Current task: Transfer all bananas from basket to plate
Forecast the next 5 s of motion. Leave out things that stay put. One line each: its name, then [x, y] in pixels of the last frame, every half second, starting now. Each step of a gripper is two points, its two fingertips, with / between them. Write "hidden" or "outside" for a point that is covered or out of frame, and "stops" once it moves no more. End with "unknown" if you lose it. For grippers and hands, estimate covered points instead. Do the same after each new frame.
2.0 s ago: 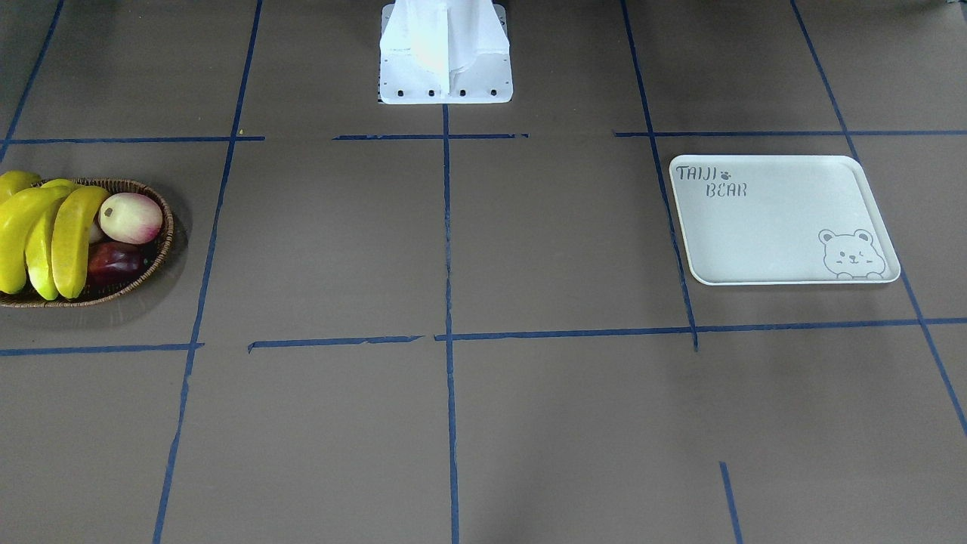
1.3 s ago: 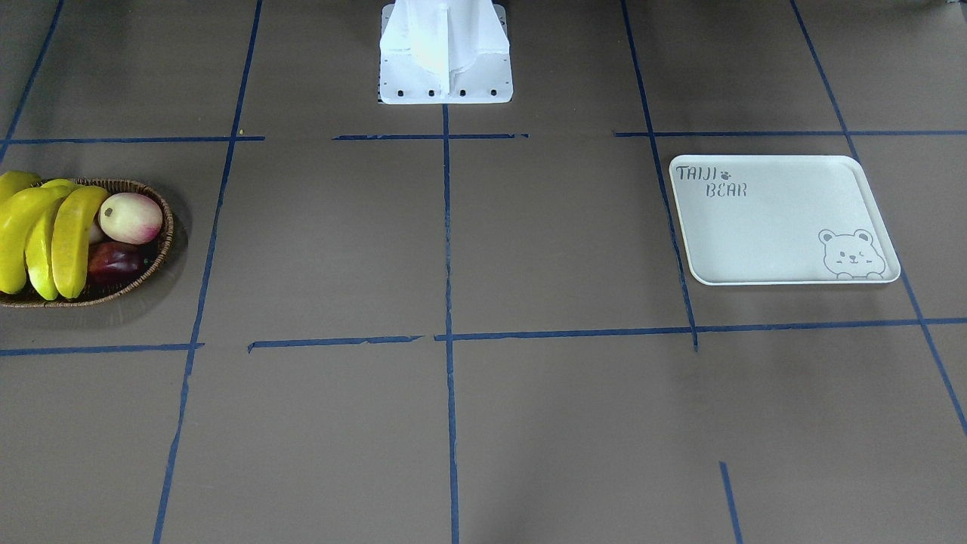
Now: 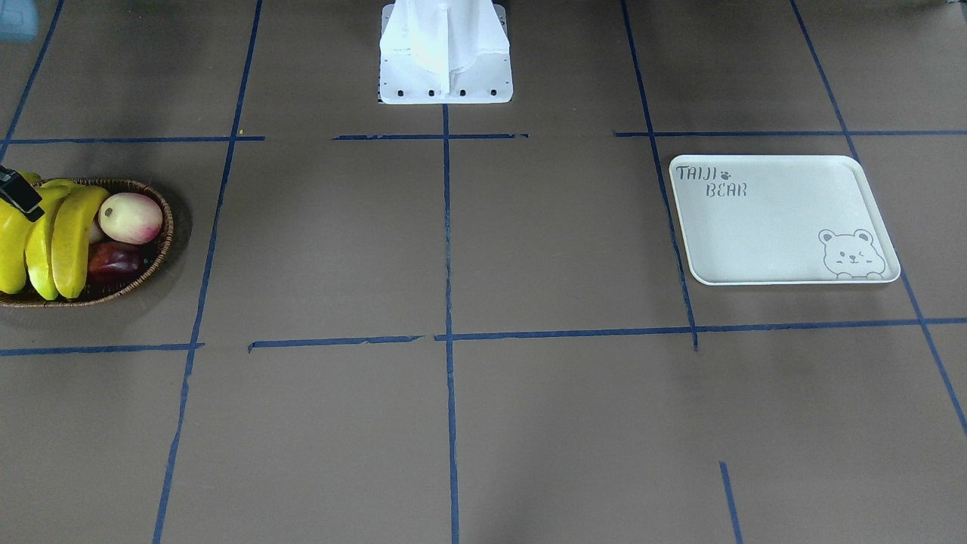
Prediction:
yellow banana: [12, 242] hidden hidden hidden hidden hidden [295, 227] [358, 210] [421, 194] [455, 179] [464, 172]
robot's left gripper: outside outside outside outside outside outside/[913, 190] [810, 190]/[766, 180] [653, 168]/[611, 172] [574, 171]/[534, 189] [509, 182]/[469, 203] [485, 178]/[443, 196]
robot's right gripper: [40, 217]/outside [39, 217]/[11, 201] [28, 216]/[9, 206] outside [76, 221]/[51, 221] [202, 211]/[180, 219] [317, 188]/[300, 198] [396, 171]/[377, 182] [441, 155]/[422, 166] [467, 136]/[448, 148] [474, 130]/[455, 142]

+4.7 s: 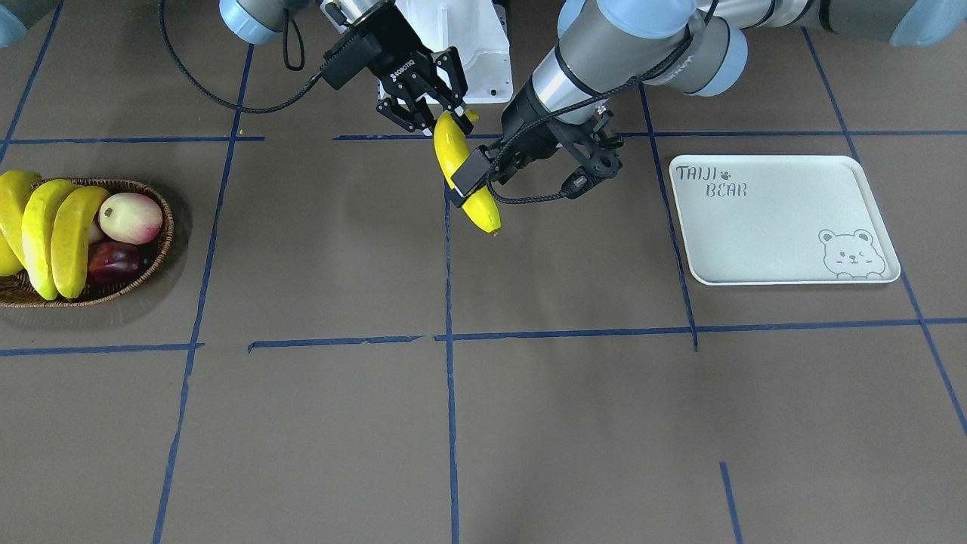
yellow banana: [464, 172] [464, 171] [471, 174] [494, 184] [554, 200] [680, 218] [796, 208] [818, 216] [840, 224] [860, 231] [860, 231]
robot's left gripper: [496, 181]/[455, 201] [479, 176]/[439, 193] [463, 183]/[445, 190] [468, 187]/[451, 194] [549, 221]/[536, 230] [687, 233]/[675, 241] [804, 222]/[791, 230] [864, 233]/[850, 240] [879, 234]/[858, 244] [912, 220]/[881, 231] [914, 221]/[884, 231]
robot's right gripper: [472, 131]/[453, 144] [474, 129]/[456, 141] [475, 128]/[455, 141] [482, 110]/[436, 140] [425, 145]/[373, 163] [301, 193]/[241, 203] [158, 209]/[92, 223] [86, 199]/[18, 217] [78, 198]/[11, 215] [55, 189]/outside [31, 178]/outside

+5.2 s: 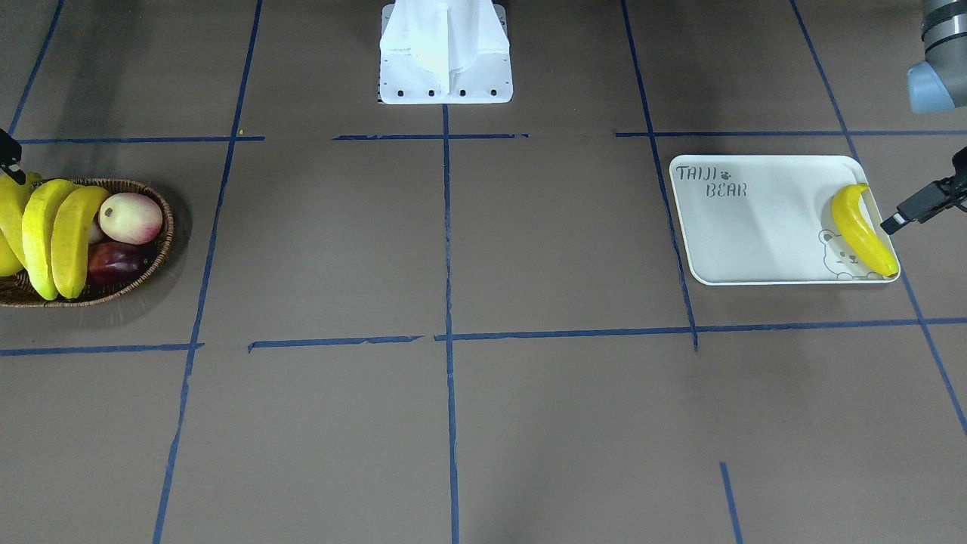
yellow banana: [11, 216] [9, 219] [7, 221] [6, 224] hidden hidden hidden [192, 271] [314, 245] [406, 225] [438, 214]
robot's left gripper: [915, 220]/[885, 230] [915, 219]/[885, 229] [915, 218]/[885, 229] [915, 219]/[885, 229] [914, 220]/[884, 230] [912, 222]/[881, 229] [888, 235]/[855, 228] [782, 250]/[754, 243] [621, 220]/[594, 226] [532, 215]/[505, 226] [490, 213]/[462, 225]
robot's right gripper: [27, 182]/outside [26, 188]/outside [30, 193]/outside [28, 200]/[5, 206] outside outside [38, 246]/[14, 254] [192, 233]/[172, 244] [321, 202]/[305, 216] [420, 185]/[403, 197] [461, 176]/[442, 186]

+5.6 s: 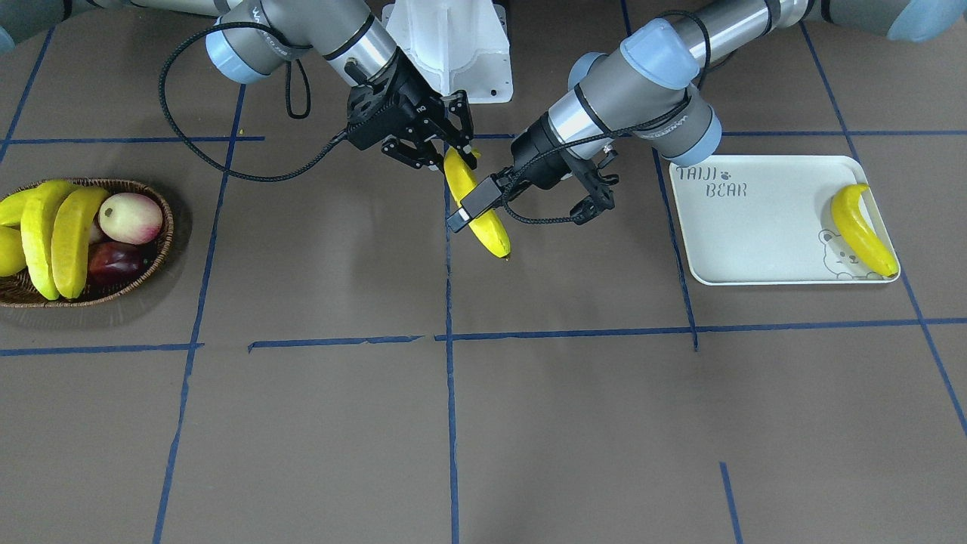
yellow banana: [476, 202] [501, 209] [526, 215] [551, 222] [679, 228] [773, 228] [824, 228] [830, 232] [836, 236] stops
robot's left gripper: [475, 216]/[451, 227] [467, 222]/[456, 226] [474, 225]/[464, 230] [540, 244]/[533, 250] [673, 255]/[666, 261] [774, 243]/[766, 248] [842, 250]/[834, 255] [865, 245]/[849, 254] [875, 226]/[851, 232] [856, 226]/[829, 226] [850, 225]/[822, 225]
robot's right gripper: [477, 165]/[458, 175] [479, 163]/[460, 174] [478, 154]/[432, 179] [416, 183]/[363, 202] [316, 223]/[258, 238] [204, 241]/[143, 259] [156, 239]/[93, 260] [151, 238]/[89, 258] [117, 219]/[53, 238] [72, 193]/[11, 207] [58, 191]/[11, 195]

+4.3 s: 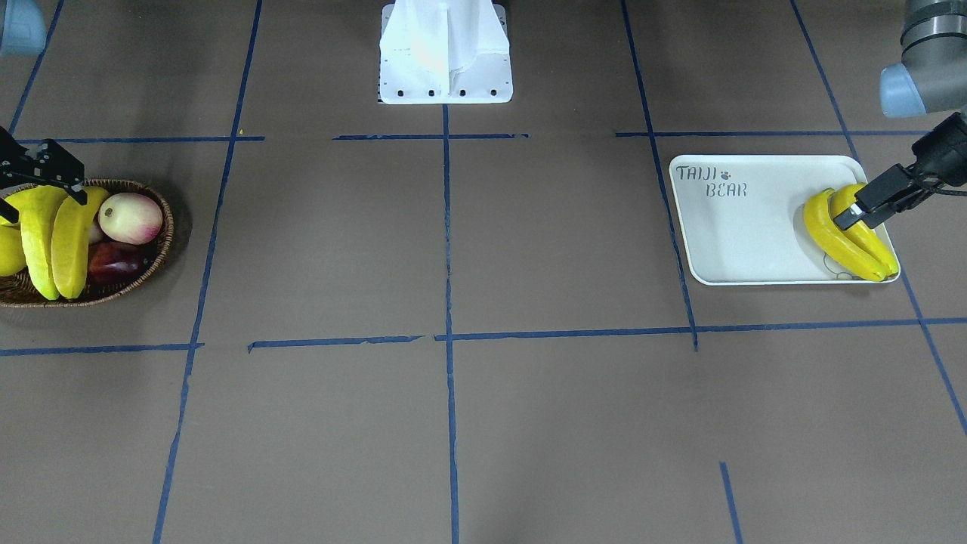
greenish-yellow banana: [41, 237] [41, 237] [41, 237] [41, 237] [34, 240] [14, 246] [96, 249] [181, 252] [268, 245] [357, 226] [446, 206]
robot's left gripper: [863, 226]/[837, 227] [851, 226]/[823, 225] [850, 225]/[822, 224] [850, 225]/[822, 224] [850, 224]/[822, 223] [850, 224]/[822, 223] [813, 228]/[783, 220] [698, 232]/[664, 218] [574, 227]/[539, 218] [508, 210]/[475, 209] [478, 209]/[445, 211]
robot's right gripper: [84, 201]/[22, 218] [60, 191]/[9, 196] [56, 195]/[11, 198] [67, 201]/[25, 204] [70, 204]/[38, 206] [44, 206]/[24, 208] [25, 214]/[3, 219] [136, 217]/[116, 229] [293, 202]/[275, 216] [404, 183]/[386, 196] [444, 169]/[427, 182]

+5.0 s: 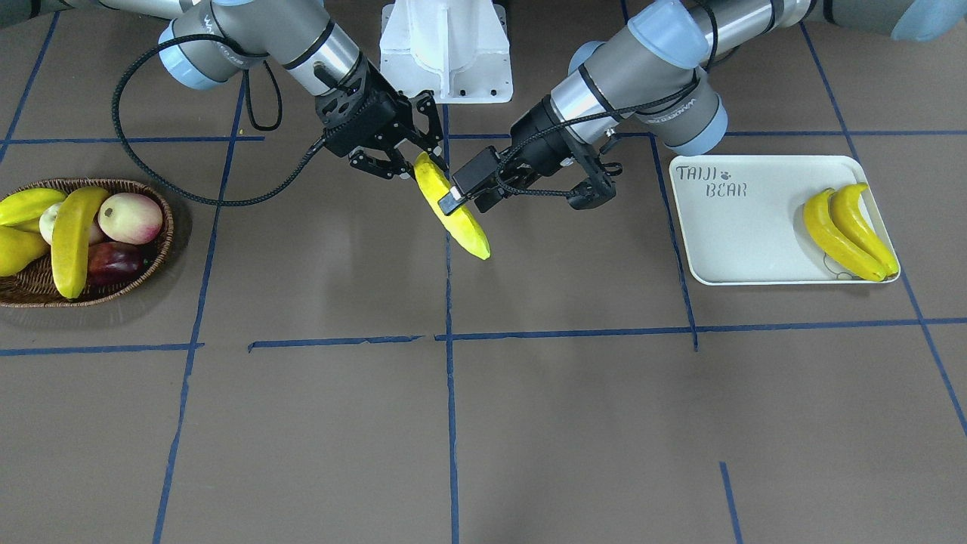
greenish-yellow banana: [450, 206] [455, 201] [470, 201] [508, 212] [546, 223] [628, 228] [719, 232] [811, 236] [825, 239] [814, 241] [811, 242]
robot's left gripper: [477, 209]/[444, 211] [464, 211]/[432, 213] [454, 217]/[436, 219] [455, 221]/[443, 222] [519, 239]/[508, 240] [675, 264]/[664, 267] [776, 248]/[764, 251] [810, 244]/[796, 248] [884, 244]/[849, 252] [896, 226]/[854, 234] [868, 210]/[823, 217]
robot's right gripper: [445, 168]/[427, 182] [454, 163]/[436, 176] [454, 159]/[435, 174] [452, 138]/[408, 170] [379, 142]/[323, 170] [260, 181]/[200, 198] [164, 196]/[98, 215] [151, 197]/[84, 216] [149, 196]/[83, 215] [129, 190]/[64, 208] [96, 205]/[31, 218]

